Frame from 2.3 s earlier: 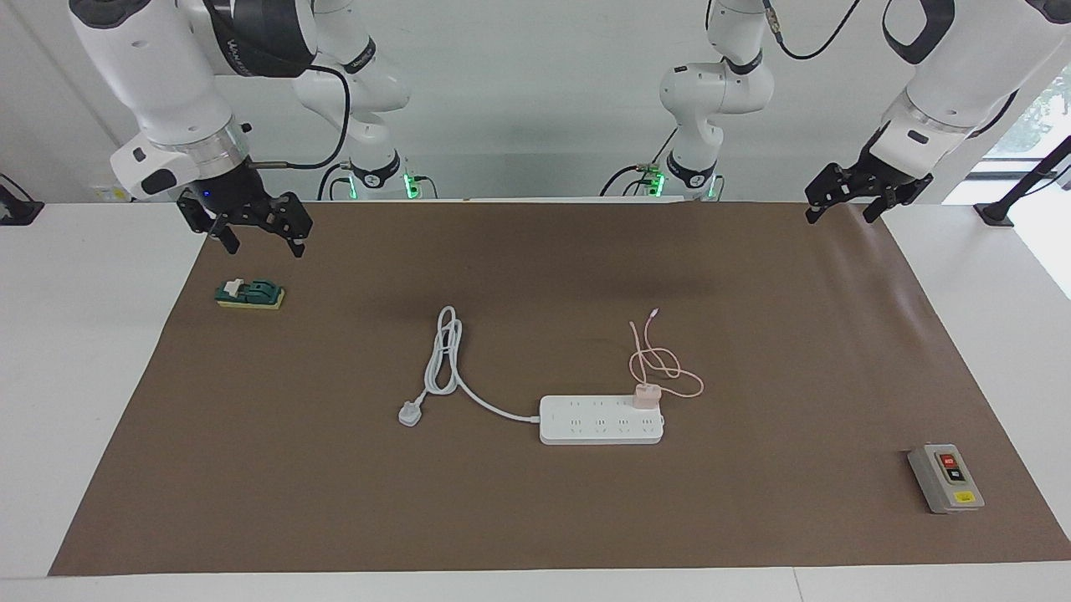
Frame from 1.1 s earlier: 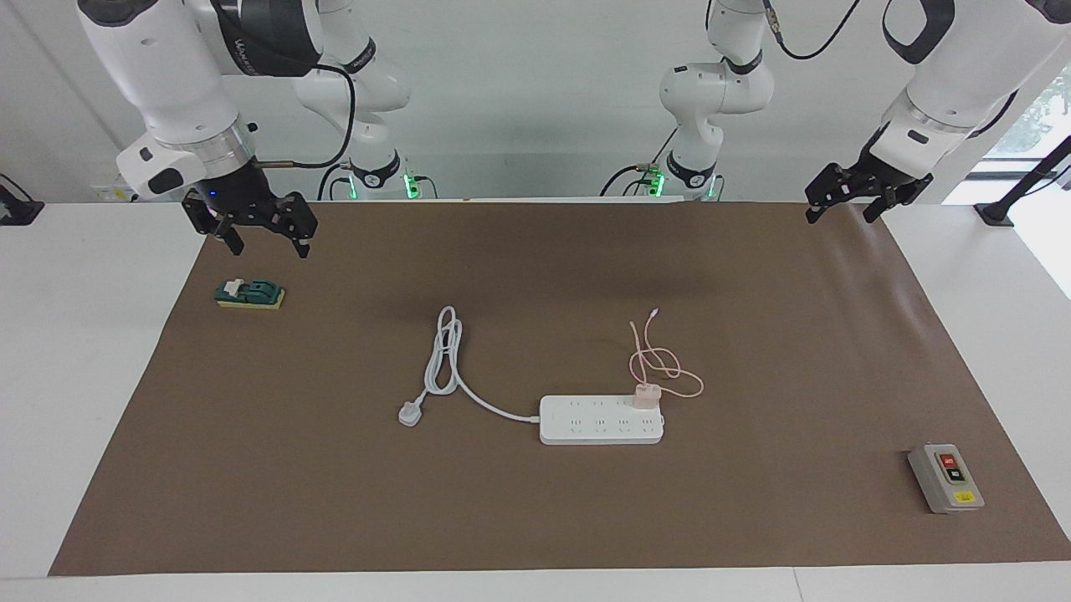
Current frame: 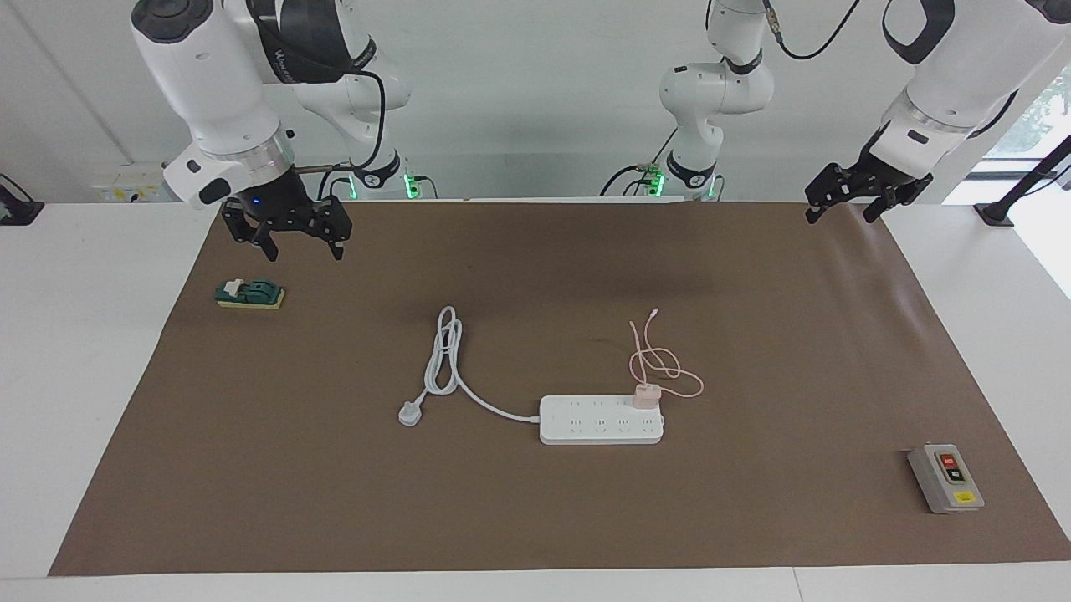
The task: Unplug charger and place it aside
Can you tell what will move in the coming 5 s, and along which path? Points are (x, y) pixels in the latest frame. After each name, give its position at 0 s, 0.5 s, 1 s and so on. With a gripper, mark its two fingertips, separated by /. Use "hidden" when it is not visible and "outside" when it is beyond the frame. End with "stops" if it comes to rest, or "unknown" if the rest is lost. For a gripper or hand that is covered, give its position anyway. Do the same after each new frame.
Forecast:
robot's right gripper: (278, 256)/(338, 255) (357, 286)/(406, 294) (424, 299)/(457, 323) (461, 305)/(481, 341) (478, 319)/(485, 362) (503, 331)/(503, 376) (501, 347)/(497, 394) (505, 342)/(507, 386) (504, 354)/(513, 398) (522, 382)/(536, 426) (548, 381)/(560, 425)

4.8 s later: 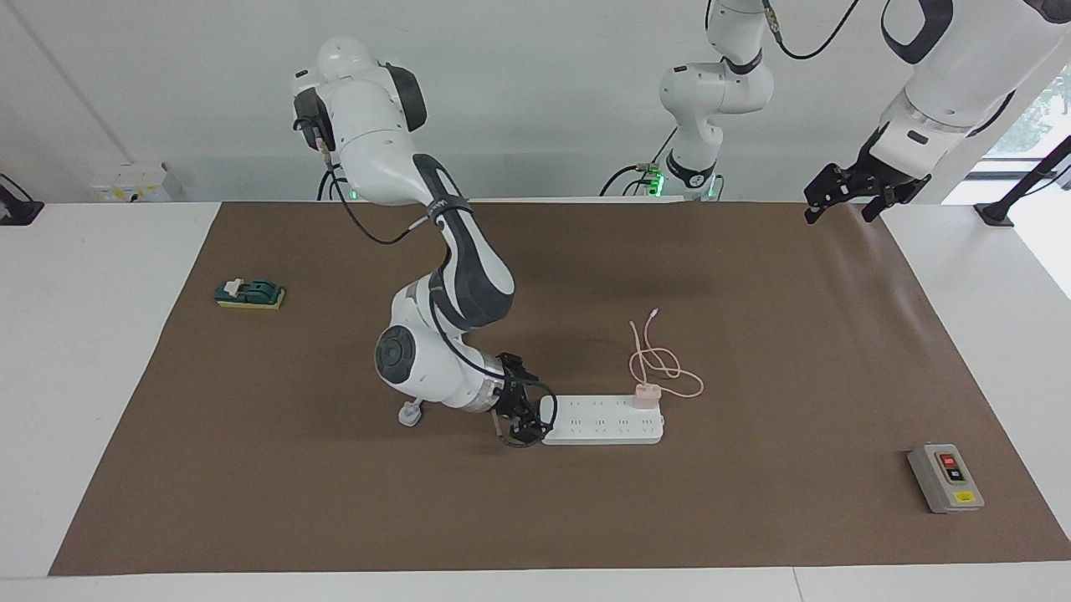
robot's left gripper: (813, 219)/(866, 216) (816, 239)/(851, 215) (780, 305)/(788, 265) (713, 392)/(706, 344) (682, 417)/(671, 369) (660, 420)/(648, 373) (656, 411)/(645, 365) (653, 414)/(642, 370) (649, 411)/(640, 371) (644, 405)/(640, 388) (643, 404)/(640, 389)
robot's right gripper: (536, 383)/(549, 427) (556, 388)/(566, 433) (557, 393)/(566, 438) (565, 391)/(577, 435) stops

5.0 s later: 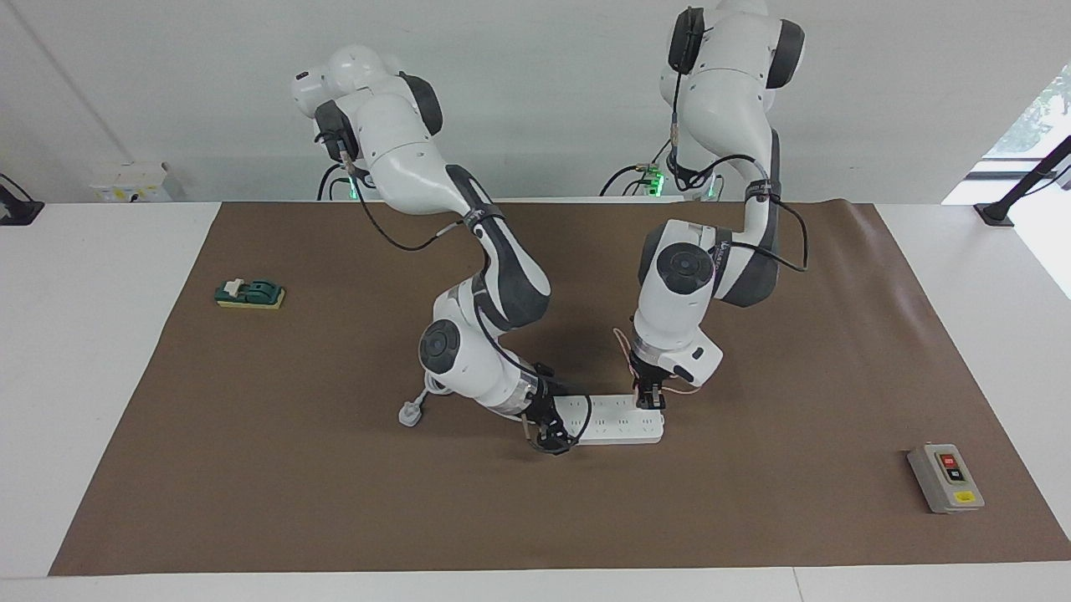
pink charger with cable: (649, 396) (656, 382) (671, 365) (726, 348) (760, 313) (752, 303) (745, 299) stops
robot's left gripper: (643, 404)/(640, 389) (648, 391)/(645, 376) (662, 373)/(663, 357) (717, 350)/(728, 340) (757, 306)/(771, 302) (745, 300)/(757, 298) (736, 296)/(748, 295) (753, 294)/(783, 291) (798, 279)/(836, 276) (846, 240)/(889, 232) (820, 210)/(871, 202)
robot's right gripper: (564, 398)/(574, 442) (564, 398)/(574, 442) (565, 399)/(573, 440) (561, 399)/(570, 444) (482, 393)/(508, 426) (350, 357)/(395, 372) (292, 293)/(348, 301) (254, 248)/(312, 253) (253, 232)/(311, 235) (233, 232)/(294, 232) (231, 232)/(293, 233)

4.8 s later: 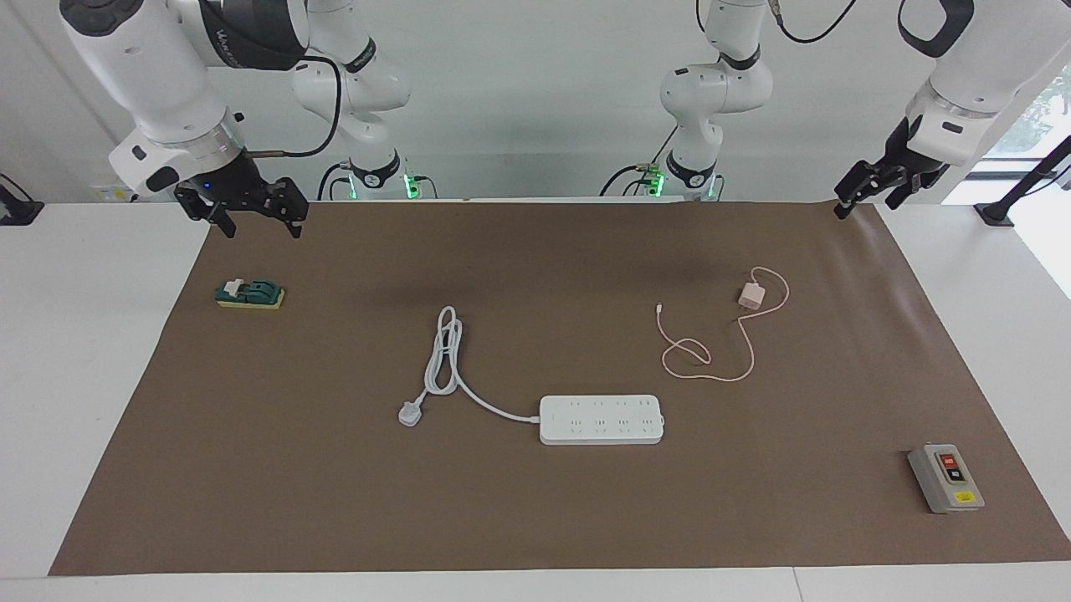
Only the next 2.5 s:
robot's left gripper: (843, 214)/(890, 205) (794, 220)/(847, 215) (781, 228)/(833, 224) (789, 228)/(842, 222) (785, 230)/(838, 227) (783, 230)/(838, 230)
robot's right gripper: (234, 232)/(295, 233) (230, 232)/(292, 233) (229, 232)/(290, 234) (210, 231)/(271, 234) stops

